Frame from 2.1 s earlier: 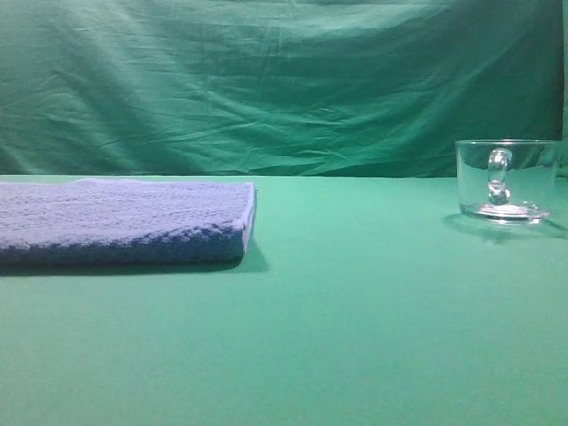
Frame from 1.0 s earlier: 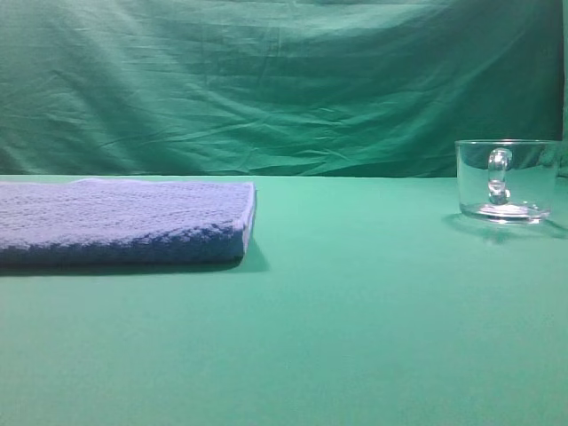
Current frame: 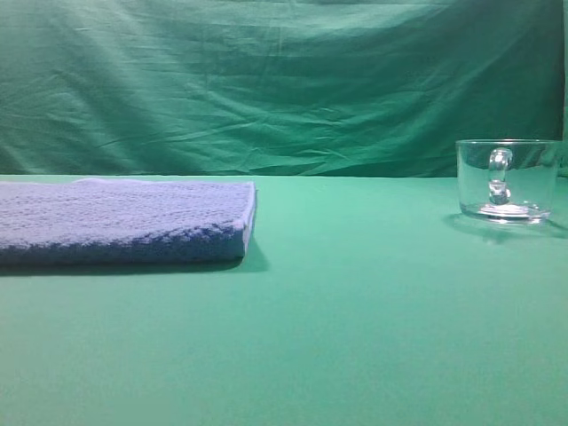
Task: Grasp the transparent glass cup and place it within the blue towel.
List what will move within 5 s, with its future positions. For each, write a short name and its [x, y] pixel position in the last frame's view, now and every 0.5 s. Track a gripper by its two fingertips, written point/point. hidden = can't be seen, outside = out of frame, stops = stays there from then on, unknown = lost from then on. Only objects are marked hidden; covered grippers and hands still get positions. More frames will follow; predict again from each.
transparent glass cup: [507, 180] [507, 180] [507, 180] [507, 180] [507, 180] [507, 180] [505, 180] [496, 178] [494, 166] [427, 120] [265, 43]
black robot gripper: outside outside outside outside outside [462, 151]/[566, 159] [451, 185]/[548, 193] [468, 186]/[525, 190] [499, 171]/[524, 170] [440, 117]/[464, 117] [287, 29]/[310, 33]

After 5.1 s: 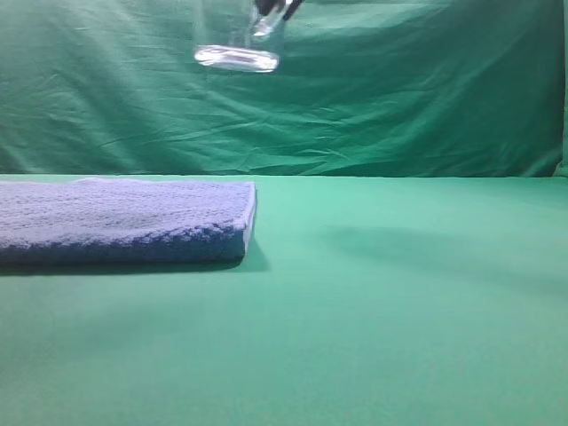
transparent glass cup: [240, 31] [127, 98] [58, 167] stops
black robot gripper: [263, 15]/[286, 20] [149, 93]/[171, 94] [78, 175]/[100, 173] outside outside outside outside outside outside outside outside

